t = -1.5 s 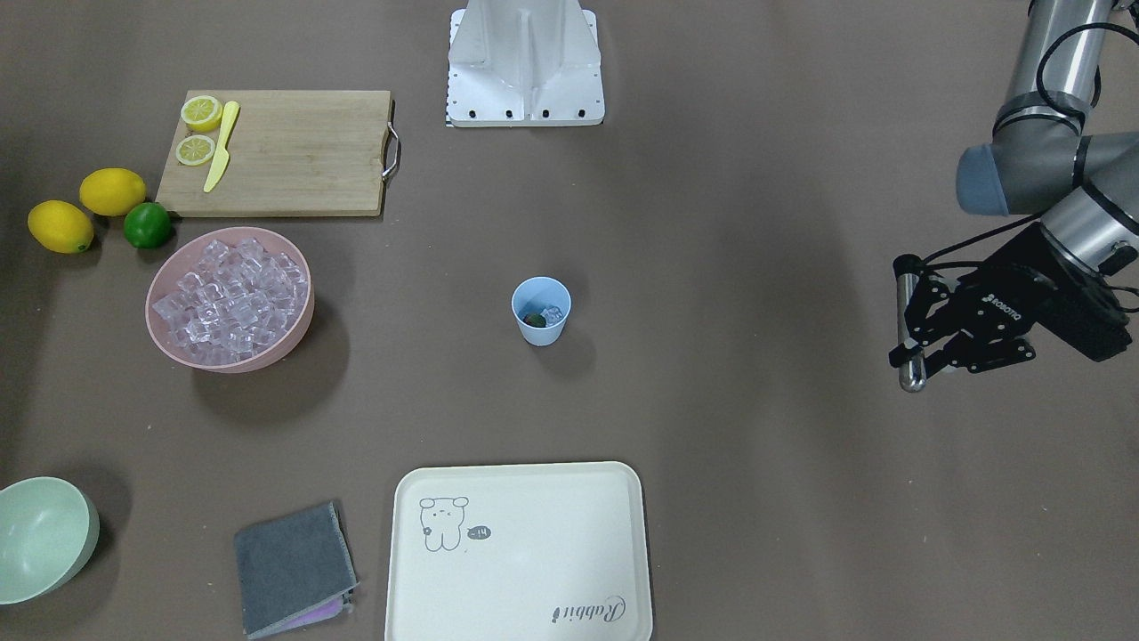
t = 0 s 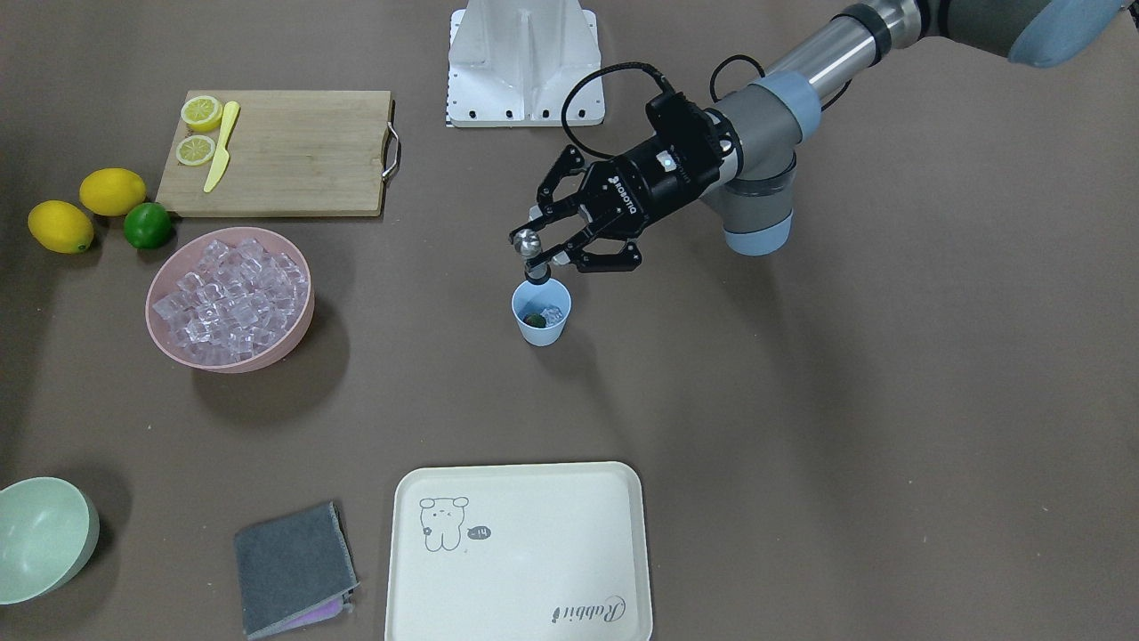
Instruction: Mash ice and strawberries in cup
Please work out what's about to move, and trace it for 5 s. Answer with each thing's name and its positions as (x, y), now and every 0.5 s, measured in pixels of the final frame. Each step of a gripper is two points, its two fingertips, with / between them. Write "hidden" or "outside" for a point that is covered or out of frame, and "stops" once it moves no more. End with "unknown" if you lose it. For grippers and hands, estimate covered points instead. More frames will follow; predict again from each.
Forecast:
steel muddler with black tip: (532, 256) (531, 282) (533, 288) (538, 287) (543, 288) (558, 284) (593, 270) (628, 256) (754, 256) (902, 269) (1025, 279)
robot's left gripper: (527, 263)/(513, 239) (525, 298)/(510, 277) (522, 290)/(509, 270) (532, 292)/(517, 271) (536, 289)/(521, 268) (537, 294)/(523, 276) (535, 278)/(520, 258) (616, 268)/(599, 246) (757, 297)/(741, 283) (920, 316)/(903, 308) (1036, 329)/(1018, 325)

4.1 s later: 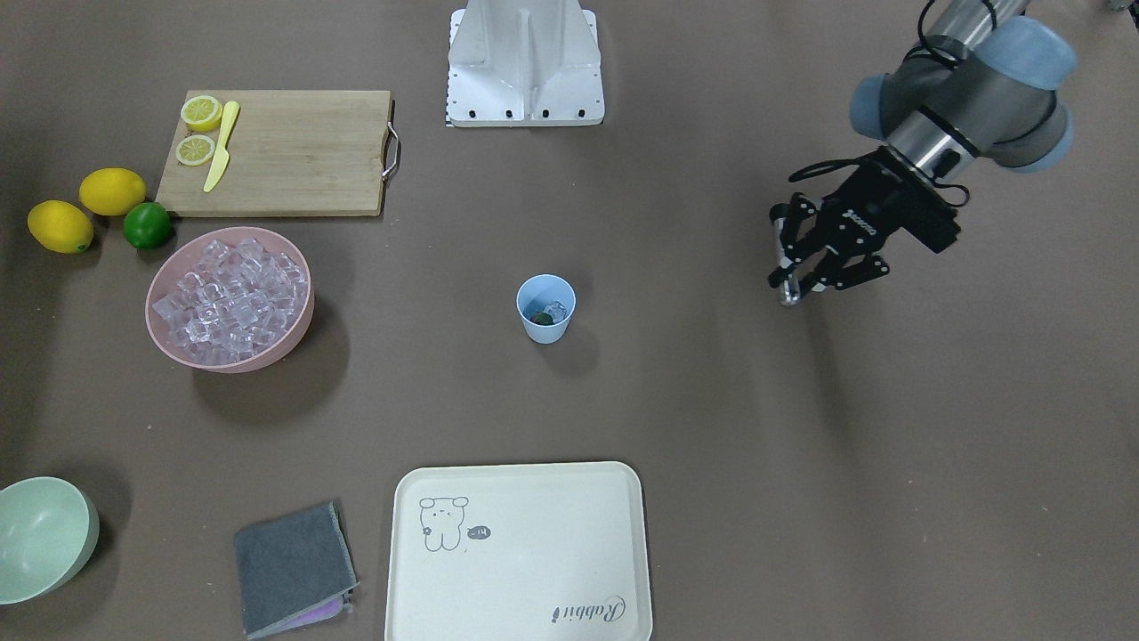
steel muddler with black tip: (785, 256) (935, 272) (1026, 282) (1035, 292) (1044, 303) stops
robot's left gripper: (792, 299)/(776, 287) (950, 323)/(933, 317) (1050, 327)/(1032, 324) (1100, 335)/(1081, 335) (1099, 343)/(1081, 344) (1134, 344)/(1075, 342) outside outside outside outside outside

